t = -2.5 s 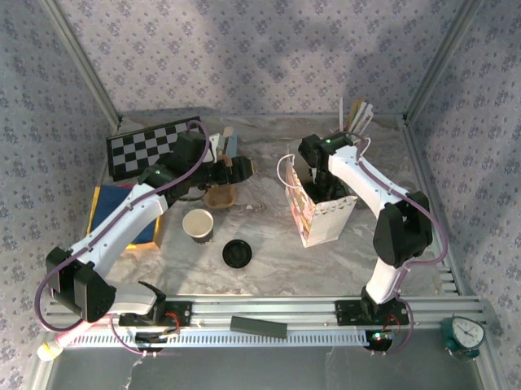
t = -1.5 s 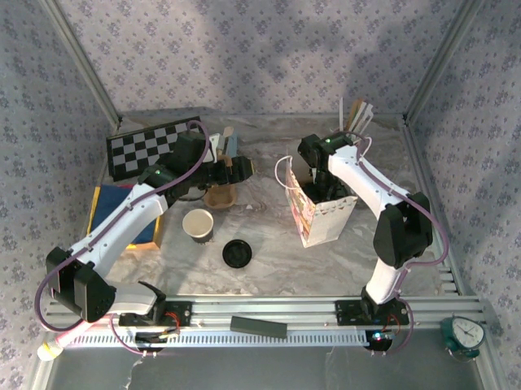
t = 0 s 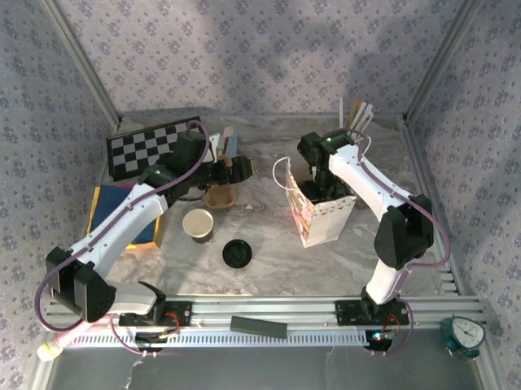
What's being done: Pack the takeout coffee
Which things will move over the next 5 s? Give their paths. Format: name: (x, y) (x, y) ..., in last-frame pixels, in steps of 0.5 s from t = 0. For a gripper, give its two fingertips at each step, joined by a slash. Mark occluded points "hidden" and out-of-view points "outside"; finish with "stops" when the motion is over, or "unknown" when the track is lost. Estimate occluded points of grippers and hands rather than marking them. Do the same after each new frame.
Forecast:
robot's left gripper: (225, 175)/(250, 169) (225, 175)/(250, 169) (225, 175)/(250, 169) (225, 176)/(249, 169) (221, 171)/(247, 165) (216, 161)/(243, 156) (210, 154)/(238, 150) (184, 162)/(214, 153) (211, 135)/(240, 128) (251, 117)/(280, 116) (254, 120)/(284, 120)
robot's right gripper: (310, 210)/(336, 207) (310, 210)/(336, 207) (310, 210)/(337, 207) (310, 203)/(338, 201) (310, 183)/(340, 181) (315, 166)/(351, 169) (333, 159)/(369, 166) (338, 155)/(374, 163) (374, 124)/(398, 141) (374, 131)/(383, 138) (365, 139)/(372, 146)

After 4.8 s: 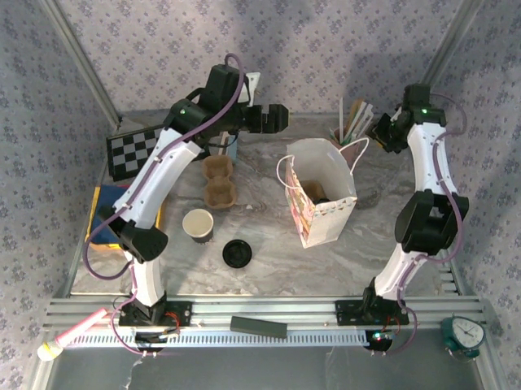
white wrapped straw: (361, 124) (361, 124) (361, 124) (360, 124) (360, 123) (358, 124) (350, 133) (342, 142) (330, 161) (317, 173) hidden
robot's left gripper: (254, 119)/(284, 119) (252, 121)/(282, 121) (252, 121)/(282, 122) (251, 120)/(281, 121) (251, 120)/(281, 121) (251, 123)/(281, 123) (246, 129)/(276, 129) (242, 131)/(272, 131) (228, 132)/(259, 130) (216, 142)/(247, 140) (208, 145)/(240, 142)
robot's right gripper: (369, 136)/(377, 143) (362, 136)/(370, 142) (364, 127)/(373, 134) (359, 135)/(366, 140) (359, 144)/(359, 144) (366, 137)/(366, 137) (384, 124)/(384, 124) (392, 120)/(392, 120) (358, 171)/(358, 171) (331, 174)/(331, 174) (308, 172)/(327, 169)

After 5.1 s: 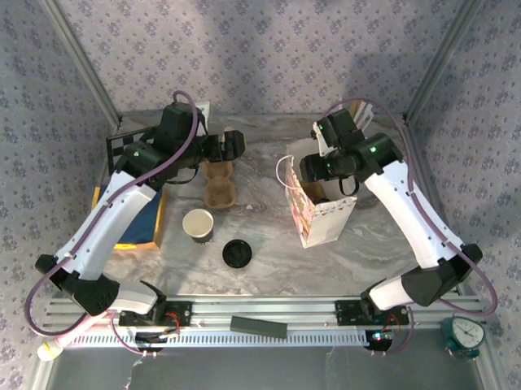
robot's left gripper: (207, 144)/(239, 141) (170, 168)/(198, 156) (130, 201)/(155, 189) (142, 219)/(156, 214) (146, 219)/(159, 215) (144, 219)/(156, 216) (146, 220)/(156, 217) (150, 217)/(150, 217) (145, 217)/(157, 213) (129, 209)/(146, 199) (128, 221)/(142, 210)
robot's right gripper: (307, 171)/(327, 168) (284, 147)/(317, 139) (243, 156)/(273, 144) (237, 156)/(266, 144) (241, 156)/(269, 146) (242, 156)/(270, 146) (244, 158)/(271, 148) stops

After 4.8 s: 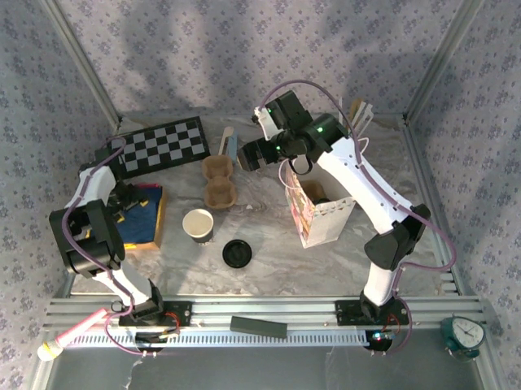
dark blue napkin: (125, 214) (125, 213) (125, 212) (148, 177) (181, 148) (258, 139) (335, 129) (338, 143) (321, 163) (317, 177) (319, 179)
robot's left gripper: (124, 218)/(142, 206) (133, 221)/(140, 216) (131, 215)/(132, 215) (125, 198)/(125, 198) (182, 146)/(182, 146) (278, 117)/(278, 117) (337, 138)/(337, 138) (322, 174)/(322, 174) (311, 173)/(313, 173) (304, 166)/(322, 169) (282, 144)/(313, 148)
robot's right gripper: (245, 160)/(273, 149) (245, 161)/(273, 150) (245, 161)/(273, 151) (253, 156)/(282, 148) (286, 132)/(320, 127) (347, 137)/(384, 143) (386, 151)/(424, 165) (384, 157)/(421, 171) (381, 157)/(417, 171) (377, 156)/(413, 169) (376, 155)/(411, 169)

